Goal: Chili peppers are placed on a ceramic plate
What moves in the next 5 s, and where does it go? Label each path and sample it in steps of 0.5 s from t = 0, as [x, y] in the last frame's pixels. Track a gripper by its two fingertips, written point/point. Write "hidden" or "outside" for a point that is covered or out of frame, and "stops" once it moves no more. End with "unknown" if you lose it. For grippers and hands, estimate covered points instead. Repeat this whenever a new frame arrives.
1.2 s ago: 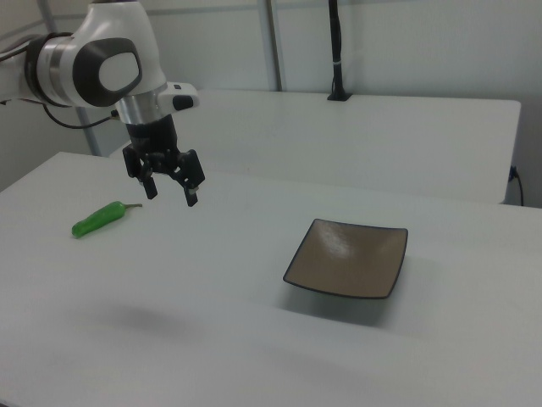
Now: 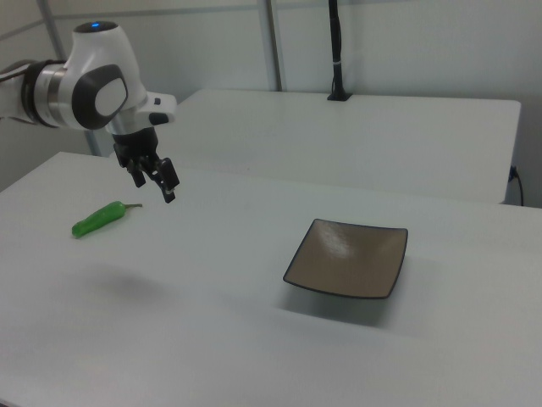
green chili pepper: [101, 219] [101, 219] [101, 219] [101, 219] [101, 219] [101, 219] [101, 219] [101, 220] [101, 220] [152, 217] [204, 213]
gripper: [170, 200]/[143, 186] [136, 196]/[114, 178] [113, 190]/[91, 171] [98, 214]/[79, 194] [101, 220]/[84, 200] [104, 224]/[87, 206] [103, 222]/[96, 216] [110, 219]/[103, 214] [107, 225]/[98, 222] [149, 214]/[139, 214] [213, 217]/[202, 219]

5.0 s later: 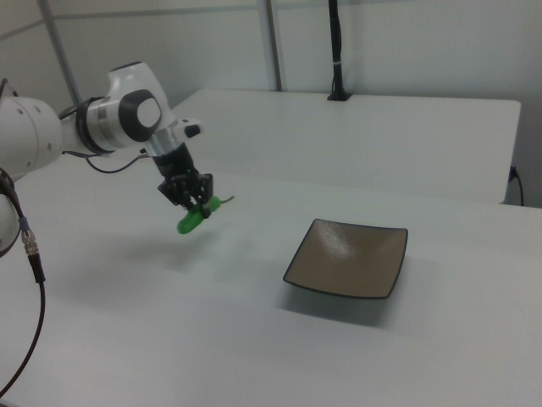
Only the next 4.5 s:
green chili pepper: [200, 214] [251, 207] [302, 199] [333, 215] [352, 246] [358, 259] stops
gripper: [208, 217]/[197, 218] [267, 204]/[256, 206] [319, 194]/[307, 195] [339, 212]/[326, 212] [349, 215]/[319, 215] [322, 199]/[286, 196] [237, 193]/[203, 181] [187, 190]/[151, 180] [182, 206]/[146, 200] [186, 206]/[149, 201]

